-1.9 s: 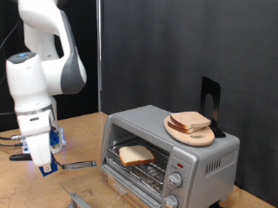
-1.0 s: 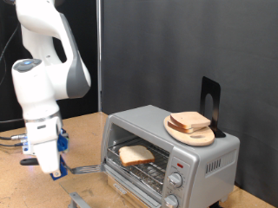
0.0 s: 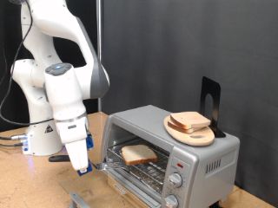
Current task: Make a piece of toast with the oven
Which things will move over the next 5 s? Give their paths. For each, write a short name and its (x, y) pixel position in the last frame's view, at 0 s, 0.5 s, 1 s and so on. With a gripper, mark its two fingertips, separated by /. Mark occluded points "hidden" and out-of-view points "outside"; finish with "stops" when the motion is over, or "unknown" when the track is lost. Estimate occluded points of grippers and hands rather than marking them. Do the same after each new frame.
black spatula with blue grip block: (87, 164) (93, 162) (87, 157) (81, 151) (79, 143) (95, 126) (110, 110) (128, 97) (145, 94) (152, 101) (146, 105)
slice of white bread: (139, 154) (143, 153) stops
gripper: (83, 169)/(82, 163) (89, 168)/(87, 161) (89, 166)/(88, 159) (64, 162)/(63, 155) (73, 146)/(71, 138) (77, 130)/(75, 123) (106, 111)/(103, 106) (127, 102)/(123, 98) (144, 97)/(140, 94) (152, 104)/(148, 101) (143, 109)/(140, 105)

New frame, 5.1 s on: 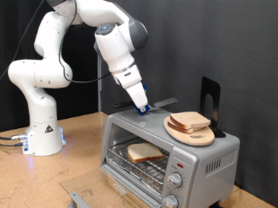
gripper: (143, 110)/(140, 105) (142, 114)/(138, 107) (149, 111)/(140, 108) (150, 105)/(141, 104) (147, 91)/(141, 86) (144, 79)/(139, 73) (122, 70)/(116, 61) (95, 70)/(90, 61) (83, 74)/(79, 60) (57, 87)/(61, 62) (53, 88)/(59, 62)

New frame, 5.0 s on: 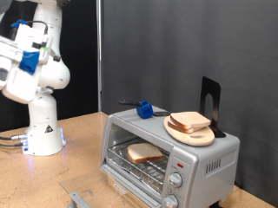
glass oven door with grey handle: (106, 194) (106, 194) (106, 194) (106, 194) (106, 194) (106, 194) (106, 194) (107, 191) (109, 185) (110, 180) (117, 170)
gripper: (53, 88)/(59, 62) (36, 108)/(46, 80) (34, 111)/(43, 82) (20, 120)/(28, 90) (15, 155)/(26, 126) (18, 187)/(30, 158) (31, 204)/(42, 176) (54, 198)/(62, 171) (70, 188)/(76, 162) (77, 166)/(80, 141) (87, 144)/(87, 118)

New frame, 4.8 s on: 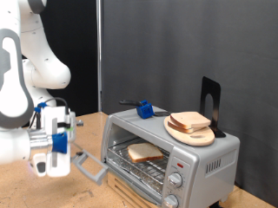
glass oven door with grey handle: (113, 174) (123, 165) (135, 157) stops
gripper: (82, 152)/(83, 126) (96, 134)/(96, 108) (108, 123)/(109, 98) (89, 122)/(93, 96) (84, 122)/(89, 96) (95, 135)/(100, 107) (103, 146)/(110, 116) (122, 153)/(129, 122) (125, 152)/(131, 121) (128, 173)/(137, 142) (121, 169)/(128, 138)

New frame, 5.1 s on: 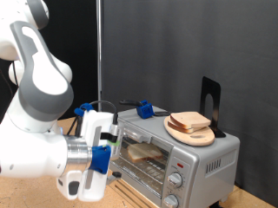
gripper: (120, 172)/(126, 141) (131, 197)/(139, 165) outside/(157, 190) outside/(167, 195) outside/(175, 192) outside/(175, 194) (172, 206)/(174, 199) (174, 206)/(175, 204) (174, 206)/(174, 202) (174, 204)/(173, 200) (174, 204)/(173, 200)

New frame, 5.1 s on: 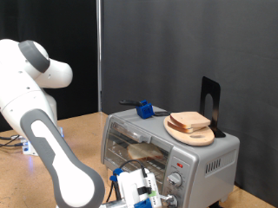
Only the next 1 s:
gripper: (174, 204)/(173, 200) outside/(166, 192) outside/(158, 192)

